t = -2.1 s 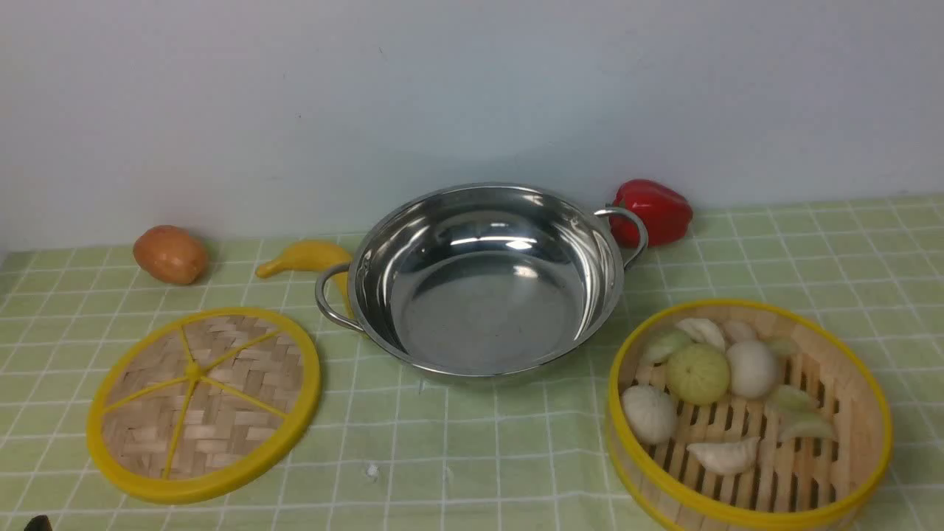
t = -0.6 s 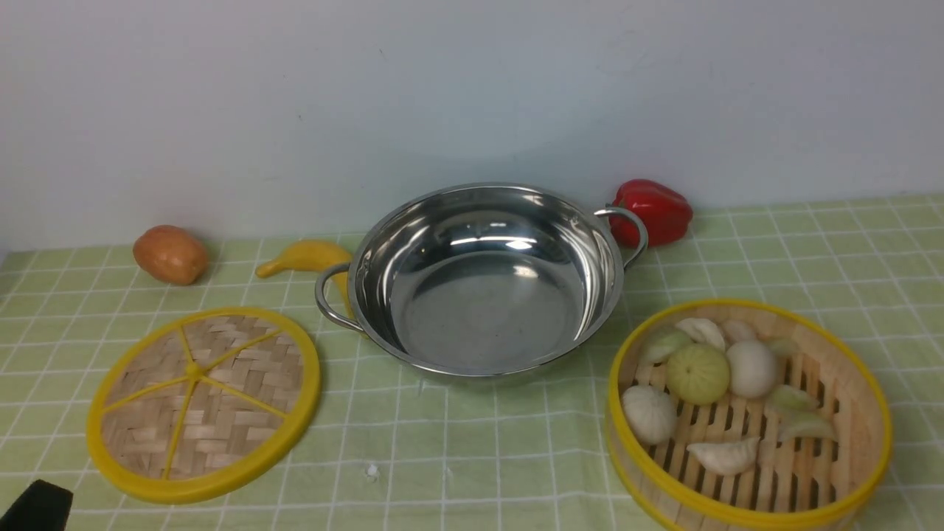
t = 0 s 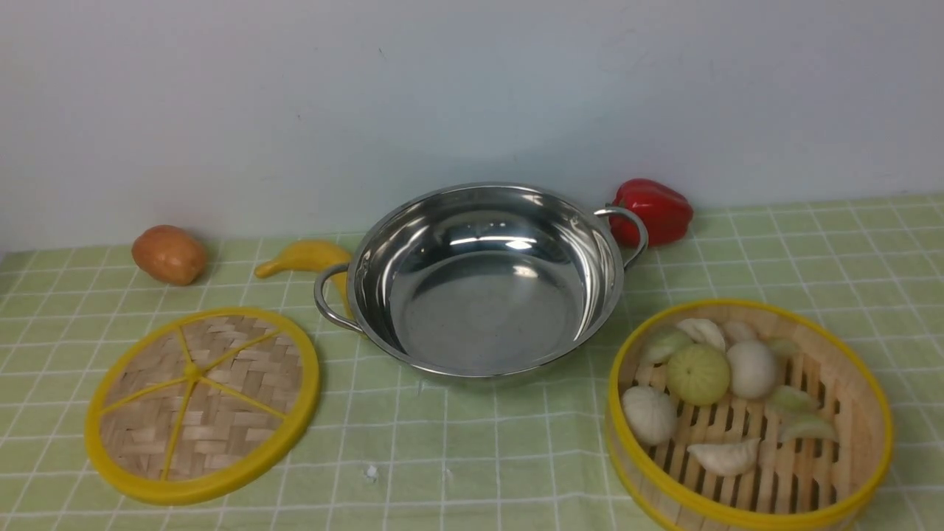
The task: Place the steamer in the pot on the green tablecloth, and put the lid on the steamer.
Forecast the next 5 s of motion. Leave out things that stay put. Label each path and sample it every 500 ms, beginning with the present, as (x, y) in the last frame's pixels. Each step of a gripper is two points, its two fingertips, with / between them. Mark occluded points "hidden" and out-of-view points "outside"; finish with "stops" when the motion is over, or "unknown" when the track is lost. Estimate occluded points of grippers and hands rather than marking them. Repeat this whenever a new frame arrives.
bamboo steamer with dumplings: (749, 420) (749, 420) (749, 420) (749, 420) (749, 420) (755, 384) (768, 306) (664, 215) (479, 240) (483, 275) (481, 278)
robot's left gripper: outside outside outside (169, 476)/(200, 465) (175, 474)/(196, 469) (175, 475)/(197, 470) (174, 476)/(197, 470) (174, 479)/(198, 474) (163, 487)/(189, 483) (155, 479)/(182, 475) (134, 416)/(165, 409)
robot's right gripper: outside outside outside (933, 309)/outside (888, 368)/(919, 370) (855, 411)/(882, 413) (903, 373)/(912, 373) (734, 160)/(741, 159) (571, 212)/(577, 211) (569, 251)/(574, 250) (559, 248)/(574, 246)

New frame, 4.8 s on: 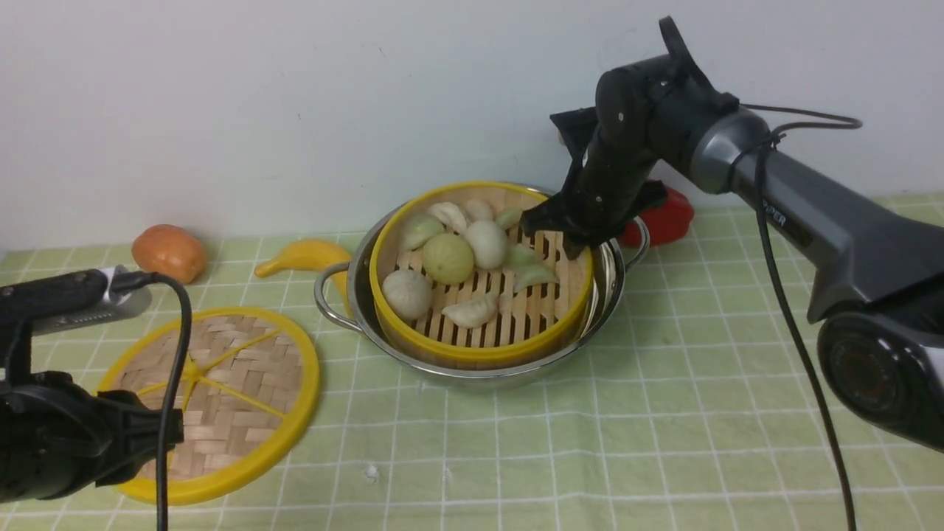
yellow-rimmed woven lid: (204, 404) (202, 404) (202, 404) (202, 404) (288, 330) (387, 245) (453, 229) (470, 265) (472, 264) (476, 266) (481, 257)
robot's left gripper: (143, 440)/(172, 435) (93, 356)/(127, 349) (152, 351)/(182, 346) (182, 381)/(210, 375) (160, 390)/(175, 389) (238, 136)/(254, 138) (459, 215)/(472, 220) (461, 234)/(474, 239) (465, 219)/(478, 224) (469, 235)/(482, 241) (476, 204)/(489, 209)
robot's right gripper: (567, 251)/(573, 250) (546, 195)/(588, 189) outside outside outside outside outside stops

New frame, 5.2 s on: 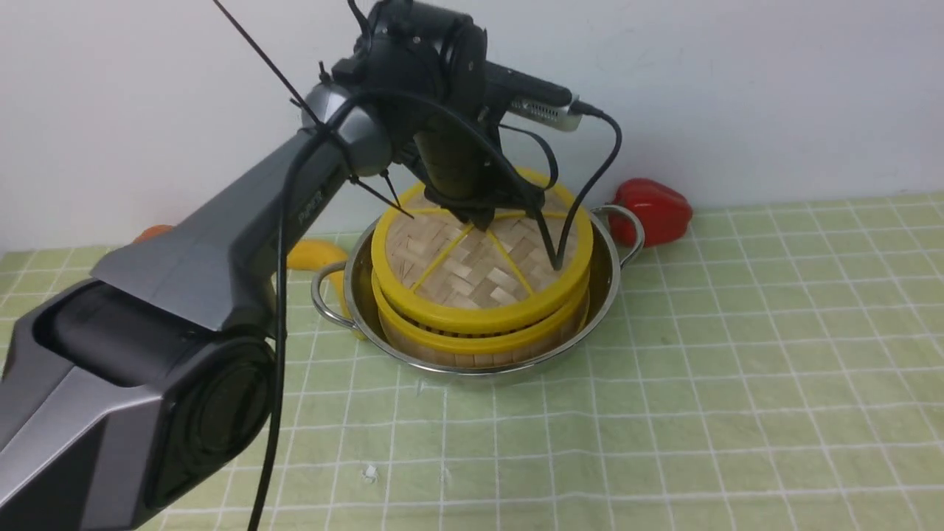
robot's left gripper: (477, 219)/(490, 224) (485, 228)/(498, 233) (479, 225)/(492, 230) (474, 212)/(487, 216) (476, 228)/(489, 233) (468, 227)/(481, 232) (470, 233)/(483, 238) (437, 151)/(506, 176) outside (56, 196)/(56, 196) (176, 441)/(176, 441)

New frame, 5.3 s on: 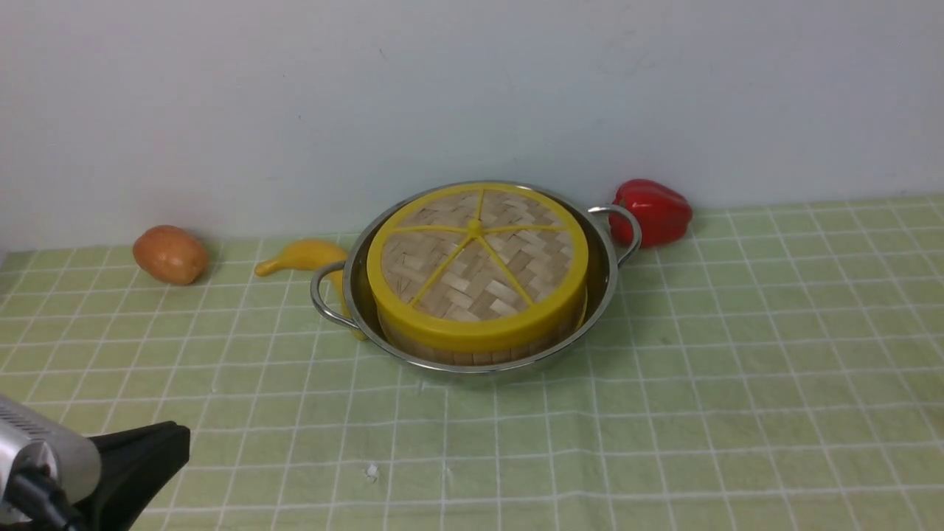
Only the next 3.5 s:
robot's left gripper: (177, 442)/(179, 444) outside outside outside outside outside outside outside

